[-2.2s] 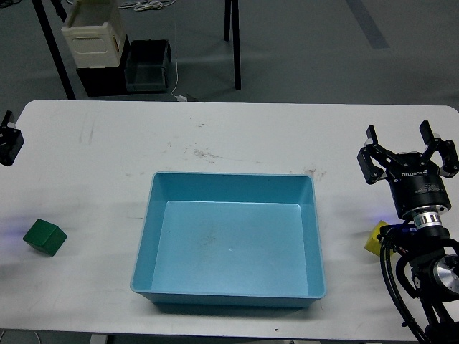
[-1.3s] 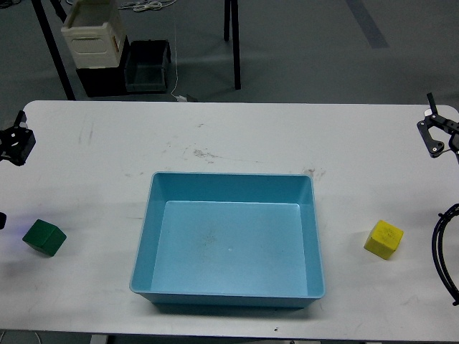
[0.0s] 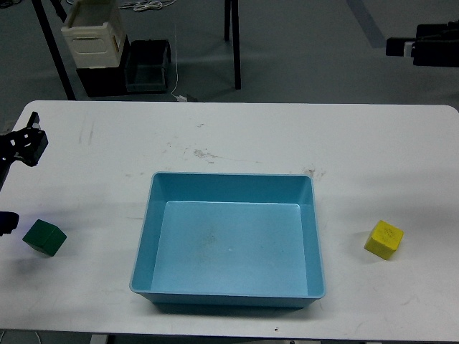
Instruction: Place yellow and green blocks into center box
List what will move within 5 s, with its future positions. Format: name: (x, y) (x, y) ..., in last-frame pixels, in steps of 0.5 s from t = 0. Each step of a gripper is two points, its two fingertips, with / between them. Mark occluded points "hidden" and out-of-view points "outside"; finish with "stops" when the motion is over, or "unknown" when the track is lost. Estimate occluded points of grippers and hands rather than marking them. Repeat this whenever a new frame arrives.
yellow block: (384, 240) (384, 240) (384, 240) (384, 240) (384, 240) (384, 240) (384, 222) (386, 124) (308, 91) (251, 149) (251, 218)
left gripper: (35, 113)/(0, 105) (40, 114)/(0, 106) (45, 116)/(0, 108) (45, 117)/(0, 109) (42, 118)/(0, 110) (42, 119)/(0, 110) (41, 119)/(0, 111) stops
right gripper: (387, 47)/(418, 32) (386, 143)/(414, 114) (389, 220)/(410, 187) (383, 242)/(402, 209) (374, 252)/(390, 219) (375, 255)/(391, 225) (378, 235)/(393, 209) (377, 140)/(398, 112) (302, 109)/(320, 76) (249, 165)/(257, 130) (251, 232)/(254, 201)

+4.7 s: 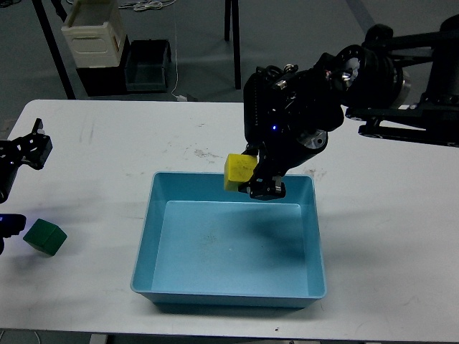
yellow block: (241, 173) (255, 238) (260, 239) stops
left gripper: (39, 119)/(0, 110) (37, 118)/(0, 110) (37, 118)/(0, 110) (27, 110)/(0, 101) outside outside (18, 65)/(0, 47) (58, 160)/(28, 135) (71, 222)/(44, 194) (68, 232)/(42, 206) (66, 241)/(40, 218)
right gripper: (240, 188)/(245, 154) (257, 251)/(258, 221) (259, 253)/(261, 221) (238, 224)/(243, 184) (166, 148)/(187, 113) (255, 73)/(264, 70) (347, 3)/(344, 31) outside outside outside outside

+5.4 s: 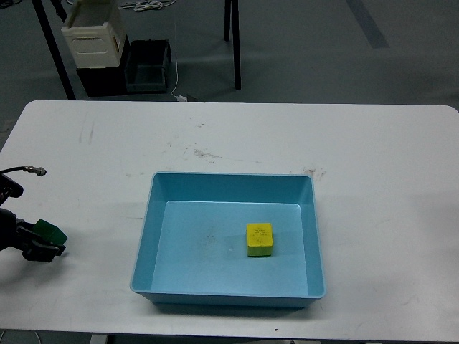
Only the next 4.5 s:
green block: (47, 237) (38, 200) (27, 150) (88, 127) (199, 164) (220, 208) (219, 222) (230, 230) stops
left gripper: (64, 249)/(39, 226) (50, 219)/(28, 194) (43, 169)/(19, 143) (101, 152)/(76, 123) (201, 190)/(181, 157) (218, 228)/(204, 197) (220, 233)/(207, 200) (236, 153)/(217, 128) (179, 39)/(141, 23) (89, 60)/(29, 24)
right gripper: outside outside outside outside outside outside outside outside (439, 101)/(458, 101) (416, 112)/(458, 110)

